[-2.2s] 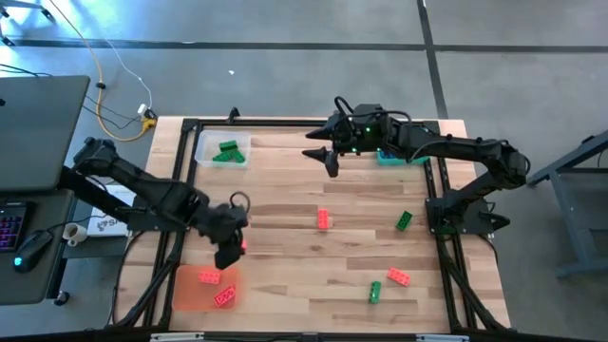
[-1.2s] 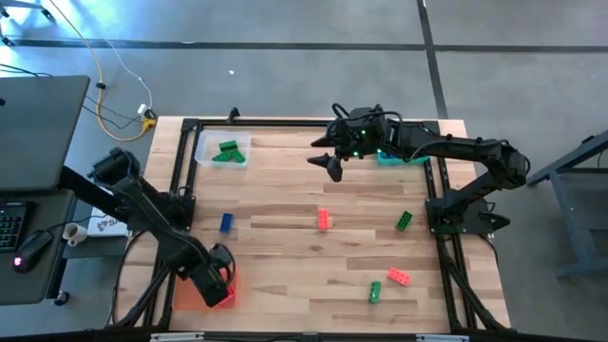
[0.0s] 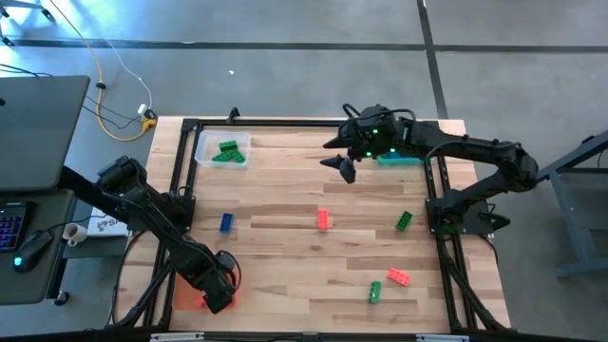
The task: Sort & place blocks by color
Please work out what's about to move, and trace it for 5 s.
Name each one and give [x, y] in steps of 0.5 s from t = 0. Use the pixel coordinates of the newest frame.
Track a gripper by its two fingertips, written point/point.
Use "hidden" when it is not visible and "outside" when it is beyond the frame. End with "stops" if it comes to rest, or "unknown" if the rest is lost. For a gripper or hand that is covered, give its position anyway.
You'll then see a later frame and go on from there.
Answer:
blue block: [226, 222] [226, 222] hidden [226, 222] [226, 222] [226, 222] [227, 222] [234, 222] [242, 221] hidden [284, 177]
robot's left gripper: [205, 284]/[212, 296] [221, 257]/[232, 266] [222, 219]/[234, 224] [222, 215]/[235, 219] [221, 218]/[234, 220] [219, 218]/[232, 220] [224, 220]/[236, 222] [230, 217]/[235, 219] [255, 214]/[259, 216] [281, 190]/[284, 193] [289, 168]/[289, 172]
robot's right gripper: [320, 162]/[323, 148] [331, 163]/[334, 150] [332, 165]/[335, 151] [332, 165]/[336, 151] [332, 165]/[335, 151] [331, 164]/[335, 150] [331, 164]/[334, 150] [331, 164]/[335, 150] [330, 163]/[334, 150] [325, 168]/[328, 155] [318, 170]/[322, 157]

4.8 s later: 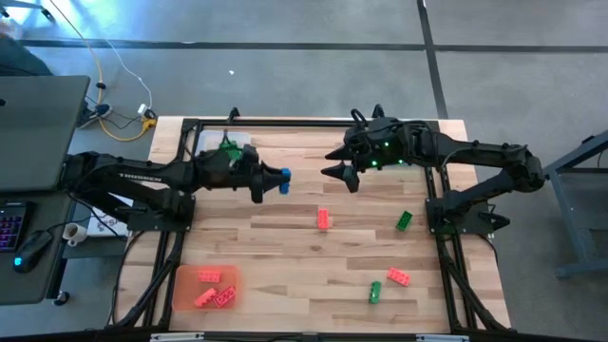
blue block: [284, 181] [284, 172] [283, 170] [281, 169] [282, 167] [284, 164] [284, 164] [285, 165] [292, 163] [311, 158] [331, 154]
robot's left gripper: [288, 174]/[289, 178] [289, 165]/[288, 169] [285, 161]/[283, 167] [285, 161]/[284, 167] [286, 161]/[284, 167] [288, 158]/[287, 164] [288, 158]/[287, 164] [288, 157]/[287, 165] [289, 154]/[288, 168] [288, 151]/[290, 164] [284, 141]/[288, 153]
robot's right gripper: [322, 170]/[325, 157] [315, 171]/[316, 156] [306, 166]/[307, 149] [290, 171]/[292, 156] [283, 177]/[284, 162] [279, 174]/[281, 160] [279, 174]/[280, 168] [279, 174]/[280, 167] [282, 175]/[283, 169] [303, 170]/[307, 165] [337, 153]/[342, 149]

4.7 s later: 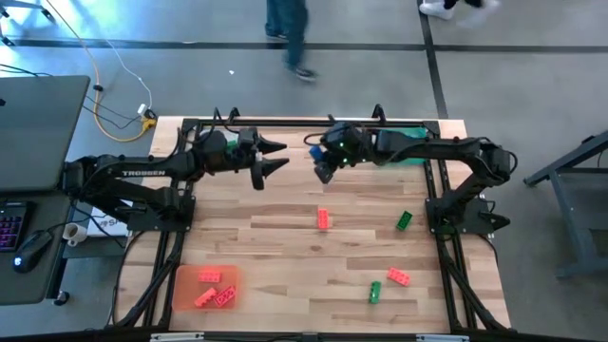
blue block: [318, 156] [340, 153] [362, 150] [384, 147] [383, 148] hidden hidden hidden hidden [383, 149] [383, 149]
robot's left gripper: [287, 147]/[289, 160] [283, 139]/[287, 150] [282, 138]/[287, 149] [282, 137]/[287, 149] [281, 135]/[286, 147] [281, 134]/[285, 146] [280, 139]/[285, 150] [280, 141]/[284, 152] [280, 143]/[285, 154] [283, 149]/[287, 161] [283, 154]/[286, 166]
robot's right gripper: [314, 162]/[318, 158] [357, 149]/[363, 146] [391, 139]/[397, 136] [395, 151]/[400, 148] [393, 149]/[399, 146] [390, 149]/[401, 145] [388, 140]/[399, 136] [374, 167]/[386, 165] [369, 197]/[381, 195] [375, 232]/[385, 225] [390, 261]/[401, 249]

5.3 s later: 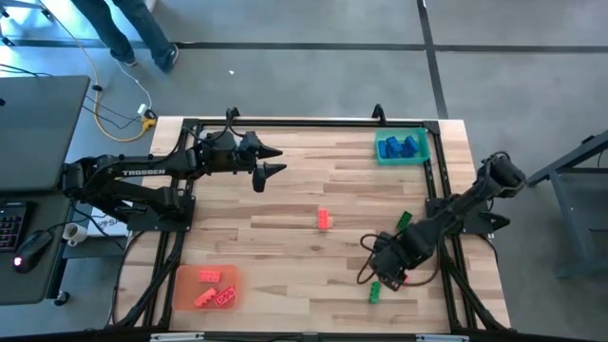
red block: [398, 276] hidden hidden hidden hidden [349, 231] [324, 210] [316, 202] [310, 190] [300, 184] [293, 186]
robot's left gripper: [283, 154]/[286, 166] [283, 154]/[286, 166] [283, 154]/[286, 166] [283, 155]/[286, 167] [285, 161]/[287, 173] [289, 171]/[289, 185] [291, 173]/[290, 189] [291, 180]/[286, 196] [291, 186]/[285, 201] [291, 176]/[285, 191] [291, 176]/[284, 191]
robot's right gripper: [397, 273]/[406, 259] [401, 284]/[407, 269] [404, 287]/[410, 272] [403, 285]/[405, 278] [388, 275]/[391, 269] [349, 245]/[352, 239] [321, 222]/[323, 217] [311, 215]/[312, 210] [303, 200]/[304, 194] [296, 197]/[297, 191] [290, 192]/[291, 186]

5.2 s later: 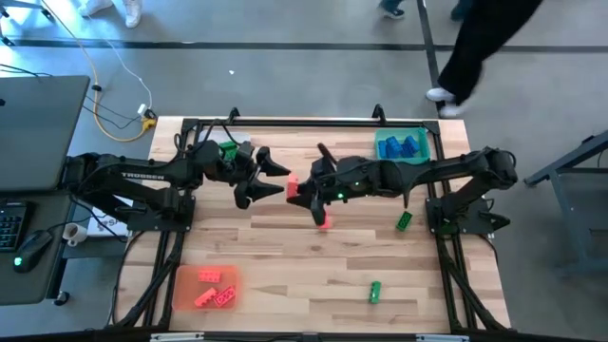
red block: [292, 186] [286, 182] [284, 183] [284, 185] [275, 196] [248, 225] [226, 249] hidden [195, 295] stops
robot's left gripper: [291, 174]/[284, 189] [291, 171]/[287, 186] [290, 172]/[288, 181] [290, 177]/[288, 183] [284, 189]/[283, 194] [259, 216]/[258, 221] [222, 256]/[222, 262] [206, 274]/[207, 281] [210, 279]/[211, 287] [207, 278]/[209, 291] [213, 272]/[215, 284]
robot's right gripper: [287, 197]/[289, 191] [280, 194]/[282, 189] [279, 196]/[281, 190] [278, 197]/[282, 186] [283, 202]/[288, 190] [287, 200]/[294, 188] [293, 201]/[299, 189] [293, 191]/[301, 181] [295, 186]/[303, 176] [298, 190]/[305, 179] [301, 190]/[309, 181]

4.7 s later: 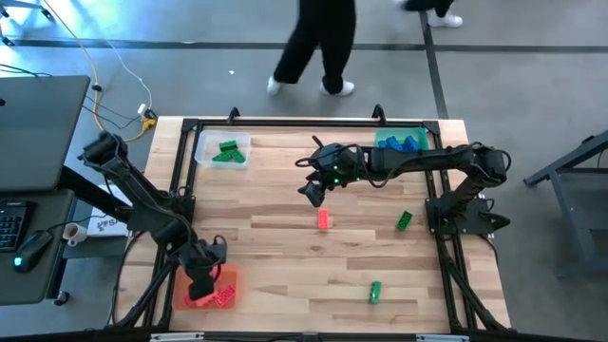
robot's left gripper: [208, 279]/[210, 292] [222, 255]/[224, 267] [243, 198]/[250, 208] [248, 175]/[256, 184] stops
robot's right gripper: [298, 190]/[306, 180] [311, 193]/[321, 185] [336, 196]/[349, 188] [358, 201]/[373, 193] [380, 208]/[394, 199] [398, 210]/[413, 203] [393, 209]/[410, 211] [400, 214]/[416, 220] [397, 216]/[413, 221] [393, 220]/[408, 226] [397, 223]/[405, 225]

